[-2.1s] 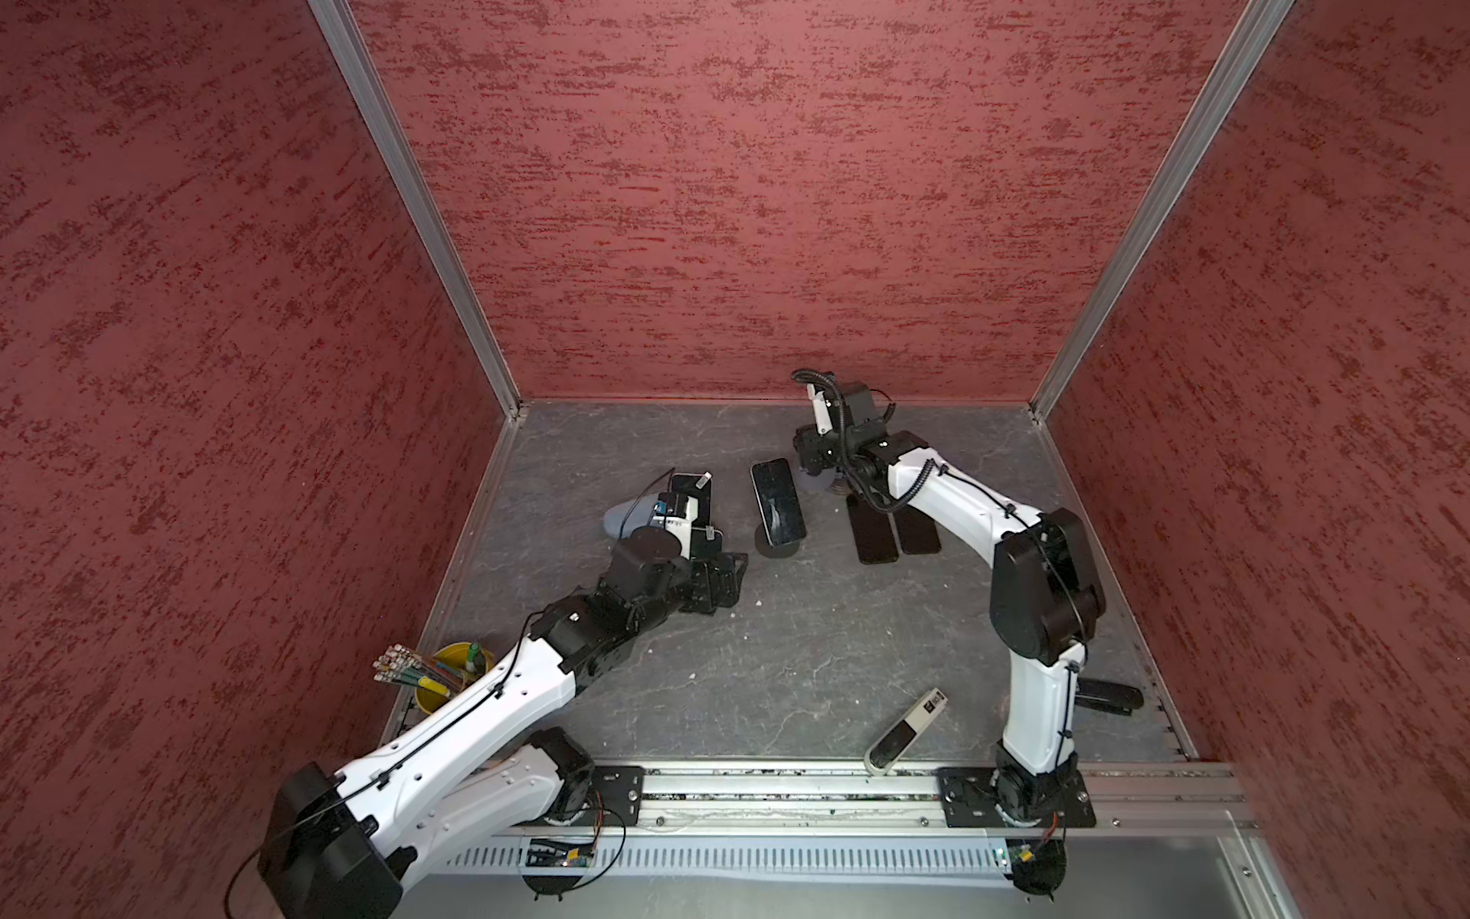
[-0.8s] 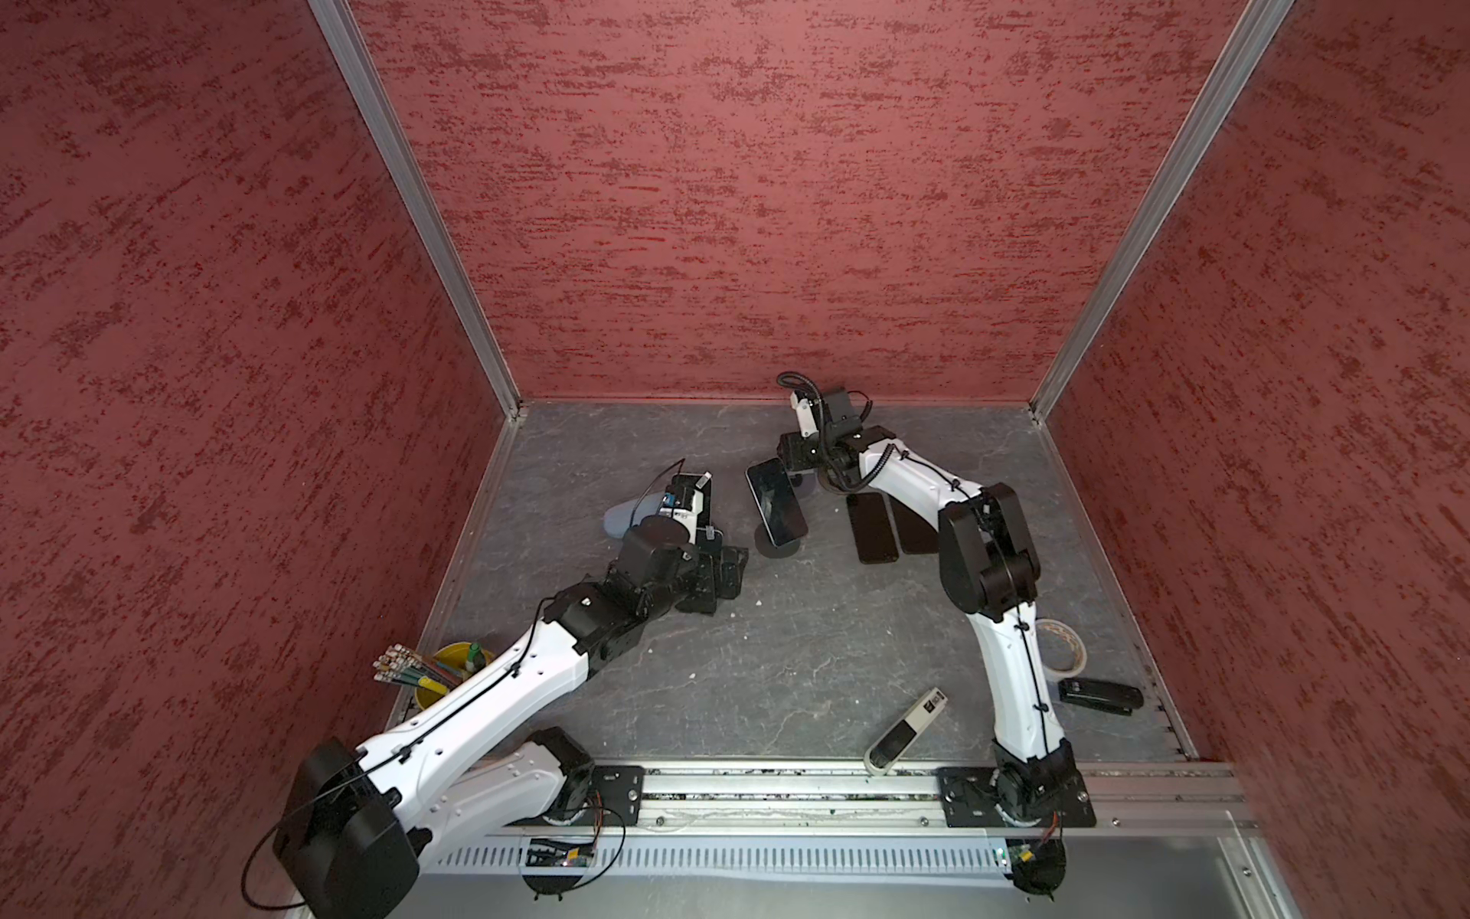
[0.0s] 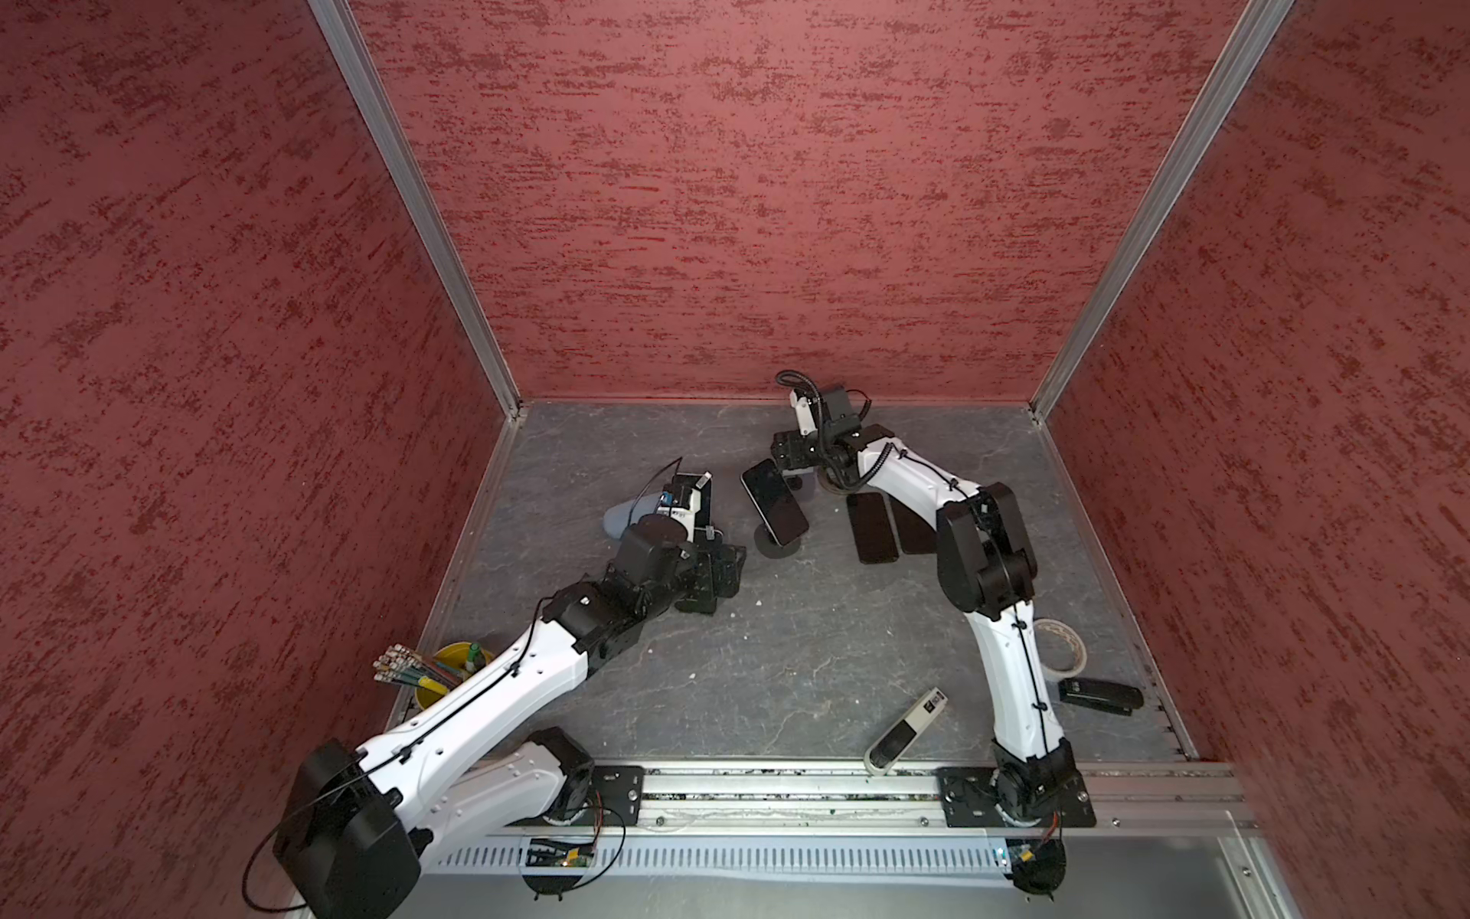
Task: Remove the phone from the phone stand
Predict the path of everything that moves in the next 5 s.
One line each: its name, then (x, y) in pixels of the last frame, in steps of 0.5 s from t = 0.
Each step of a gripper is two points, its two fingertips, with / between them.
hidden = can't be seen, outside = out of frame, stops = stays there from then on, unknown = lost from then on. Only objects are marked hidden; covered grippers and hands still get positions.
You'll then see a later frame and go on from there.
right gripper: (779, 450)/(792, 473) (779, 432)/(788, 457) (791, 438)/(798, 465) (808, 461)/(813, 490) (811, 490)/(819, 522) (797, 498)/(808, 532) (785, 501)/(797, 536) (773, 509)/(792, 540) (762, 520)/(792, 540) (754, 527)/(795, 526) (756, 519)/(795, 510)

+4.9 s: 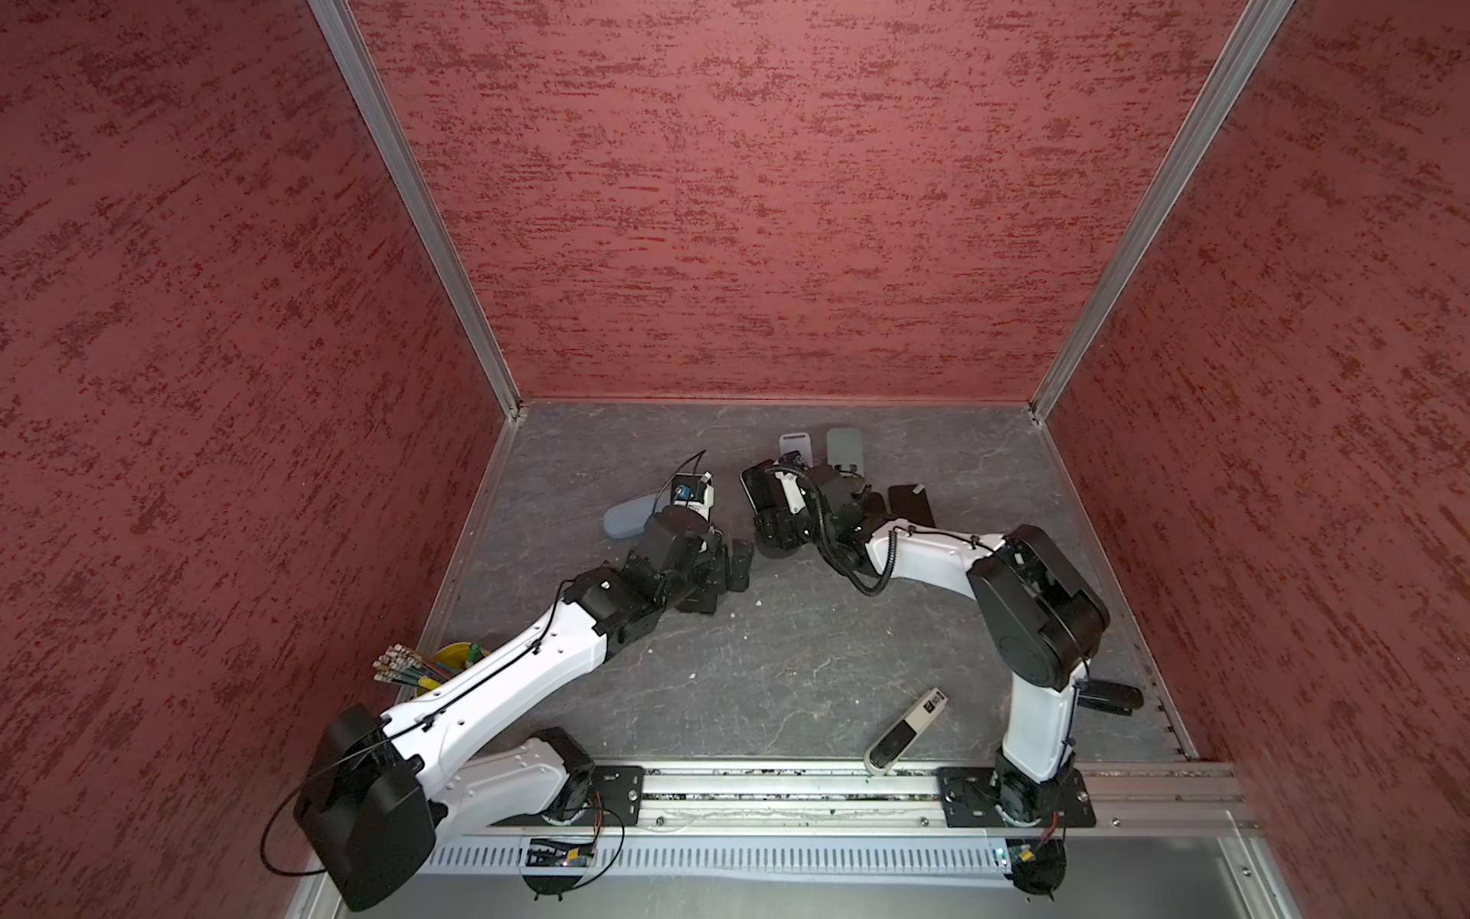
black phone: (769, 499) (772, 499) (772, 499) (776, 485) (795, 485) (817, 510) (837, 538) stops
right gripper: (756, 519)/(795, 510) (758, 517)/(795, 508) (758, 517)/(795, 508) (763, 505)/(799, 496) (781, 505)/(818, 496) (802, 528)/(839, 520) (821, 552)/(860, 547) (813, 548)/(852, 543) stops

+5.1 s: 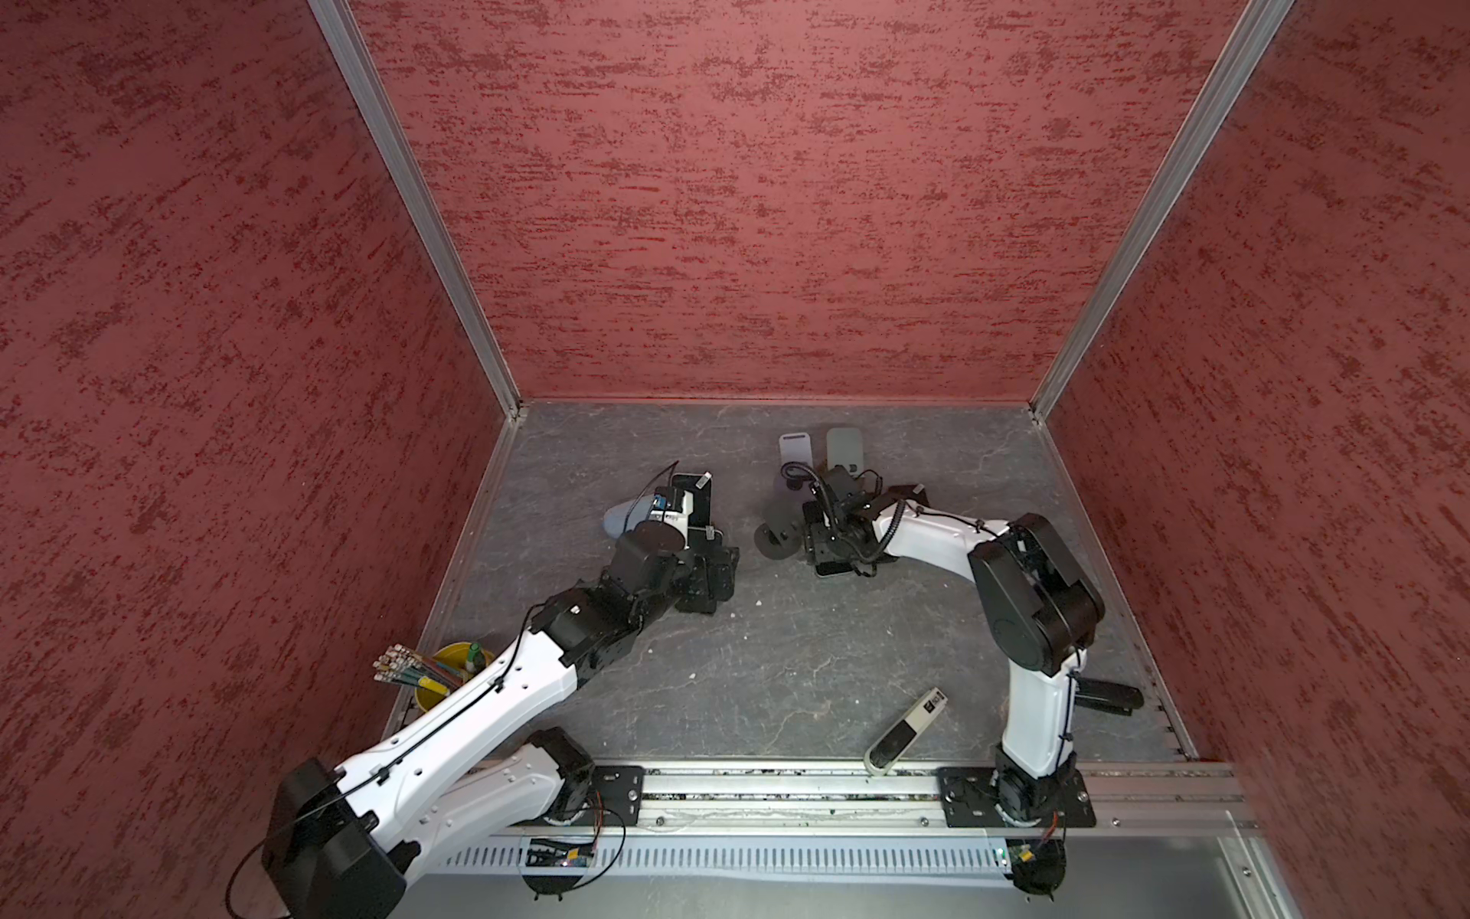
left gripper: (673, 551)/(733, 554) (673, 551)/(733, 554) (673, 551)/(733, 554) (673, 551)/(733, 554) (674, 551)/(734, 553) (689, 545)/(748, 548) (733, 530)/(790, 538) (750, 527)/(806, 538) (757, 526)/(812, 539) (751, 528)/(806, 542) (742, 533)/(798, 547)

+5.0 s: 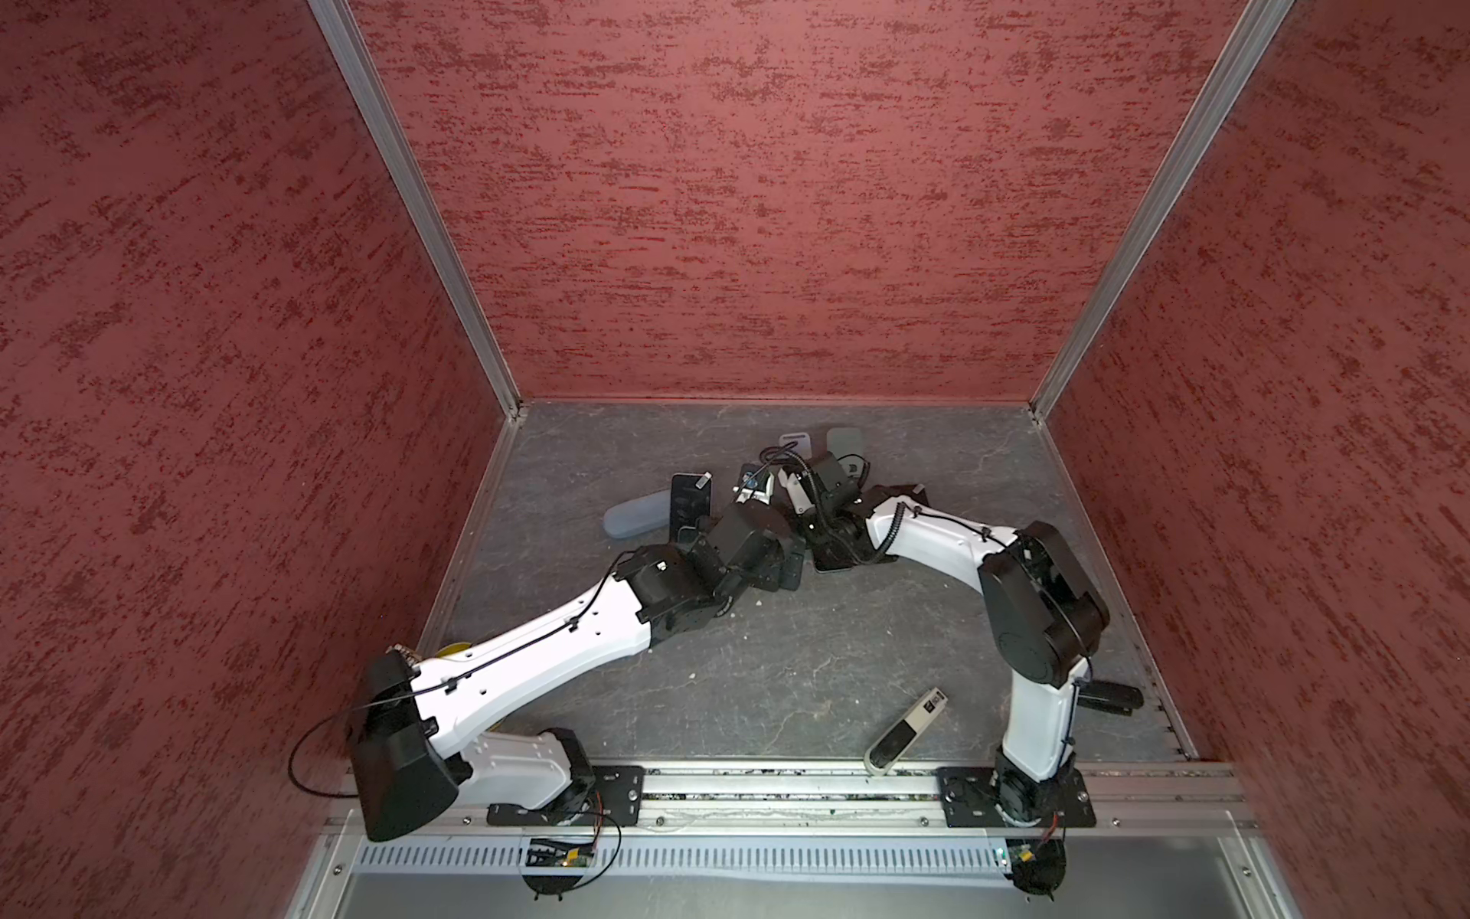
dark grey round-base phone stand: hidden hidden hidden hidden (779, 528) (779, 528) (779, 527) (773, 516) (760, 495) (746, 480) (746, 482)
left gripper: (742, 533)/(797, 547) (740, 533)/(795, 547) (740, 533)/(797, 547) (737, 533)/(795, 545) (728, 535)/(785, 547) (724, 536)/(782, 547) (717, 537)/(774, 547) (706, 539)/(764, 546) (689, 541)/(749, 545) (671, 545)/(730, 547) (666, 547)/(726, 549)
right gripper: (795, 531)/(825, 540) (788, 528)/(815, 540) (786, 526)/(811, 540) (782, 519)/(804, 538) (776, 519)/(794, 539) (774, 519)/(789, 537) (773, 519)/(786, 533) (766, 509)/(778, 521) (752, 487)/(764, 499) (737, 471)/(749, 482) (737, 473)/(749, 485)

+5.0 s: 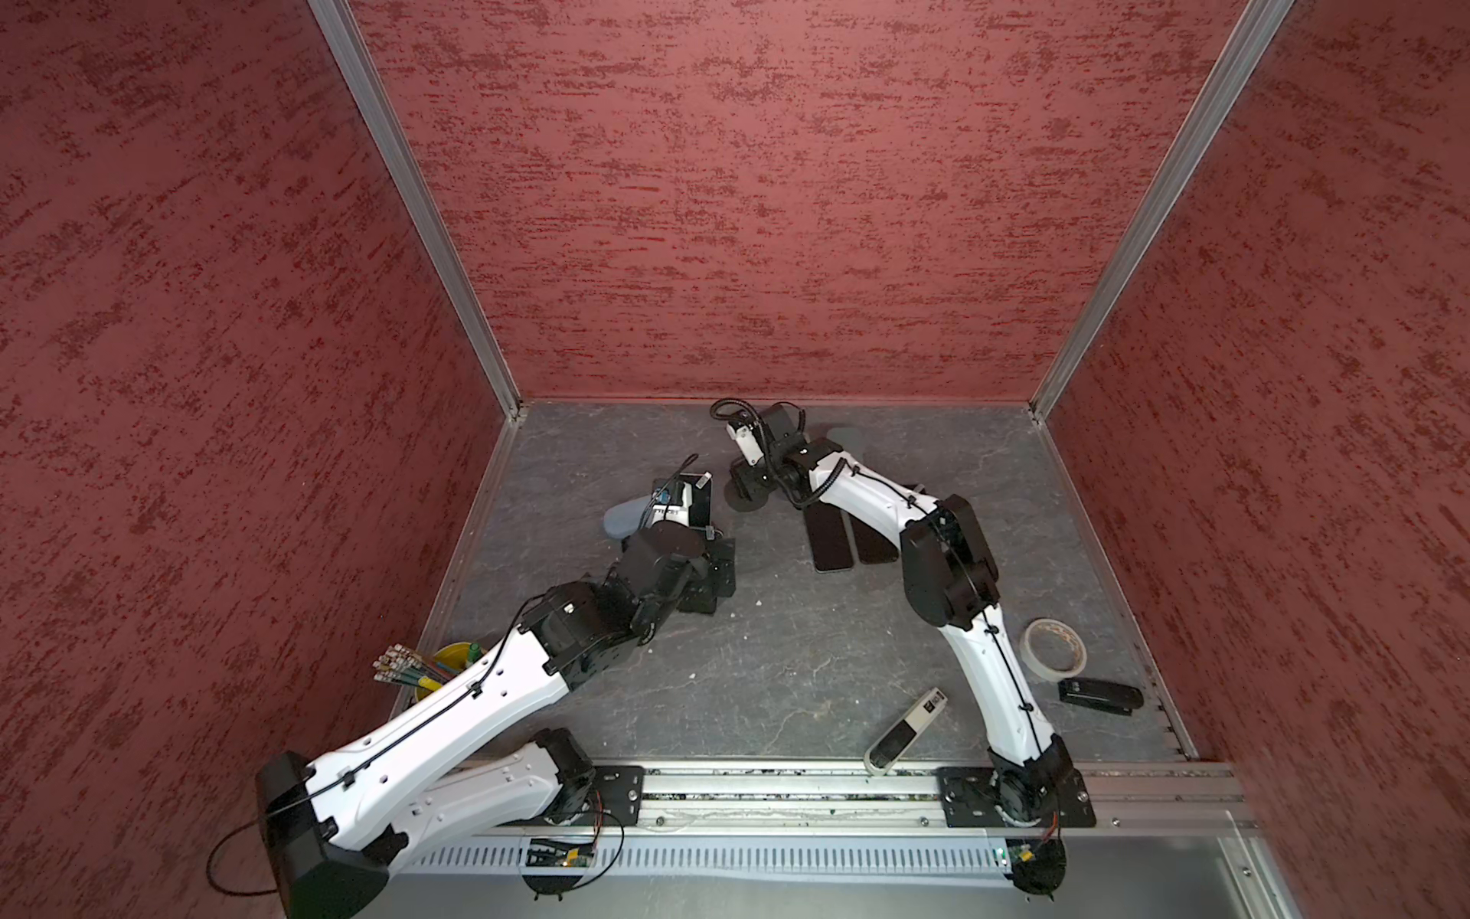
right gripper: (737, 473)/(749, 485) (731, 471)/(751, 488) (741, 462)/(760, 485) (785, 481)/(811, 500) (833, 504)/(867, 514) (843, 517)/(882, 522) stops

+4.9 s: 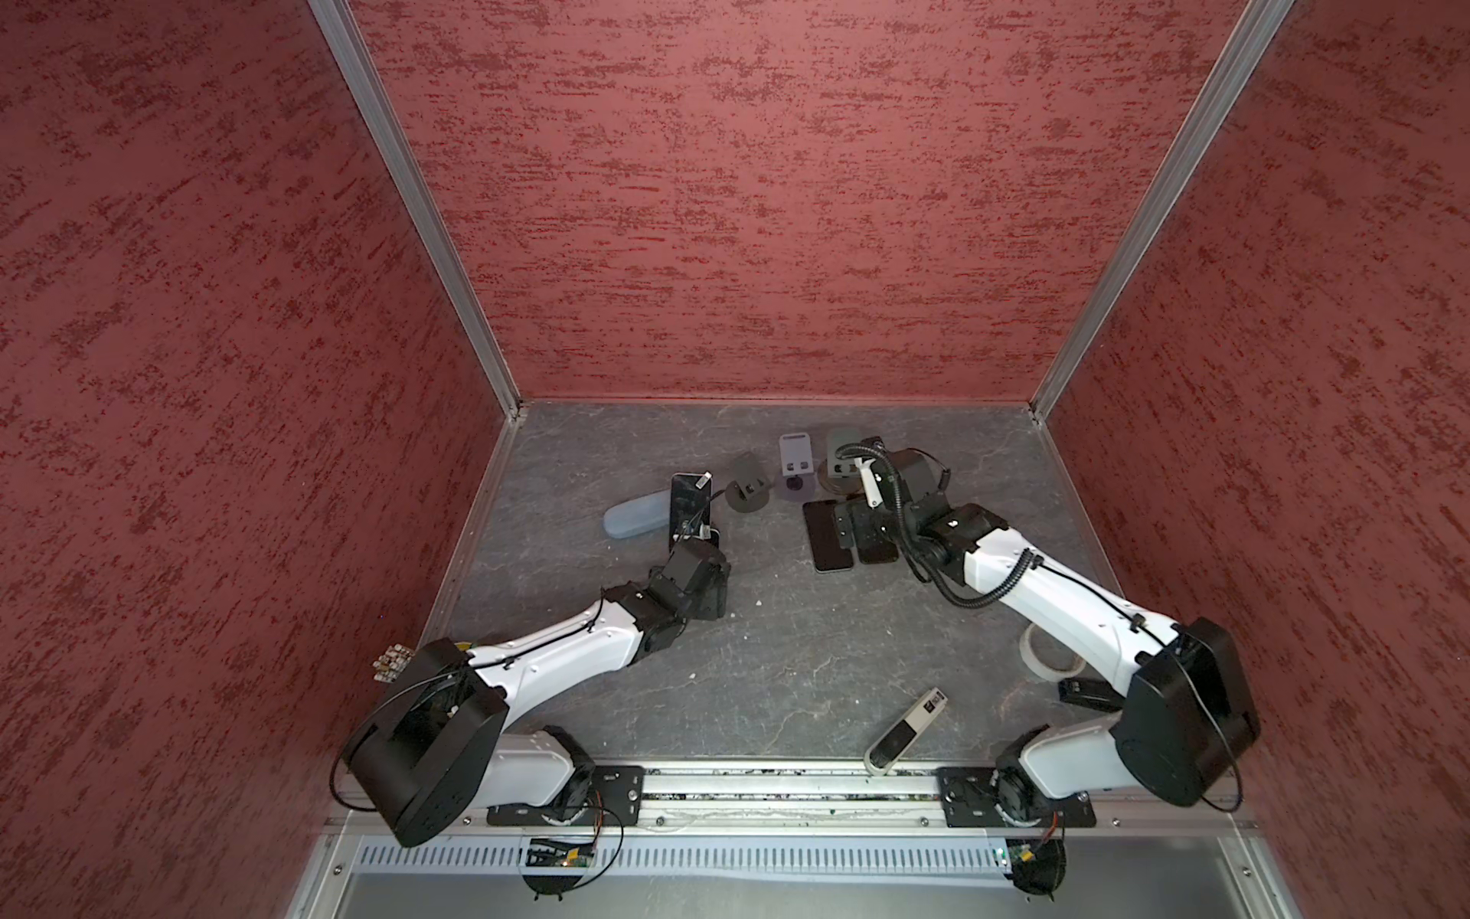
black phone with pale edge: (696, 577) (696, 572) (717, 565) (746, 566) (754, 569) (763, 572) (772, 573) stops
left gripper: (675, 570)/(719, 572) (675, 567)/(719, 570) (696, 561)/(739, 566) (723, 561)/(767, 568) (732, 563)/(777, 568) (741, 566)/(787, 569) (750, 565)/(796, 567) (758, 557)/(804, 559) (767, 552)/(813, 552) (758, 553)/(810, 553) (751, 558)/(808, 558)
right gripper: (841, 524)/(880, 528) (841, 524)/(880, 528) (845, 526)/(884, 530) (856, 533)/(893, 537) (863, 531)/(900, 536) (870, 530)/(908, 534) (876, 528)/(915, 533) (881, 530)/(921, 534) stops

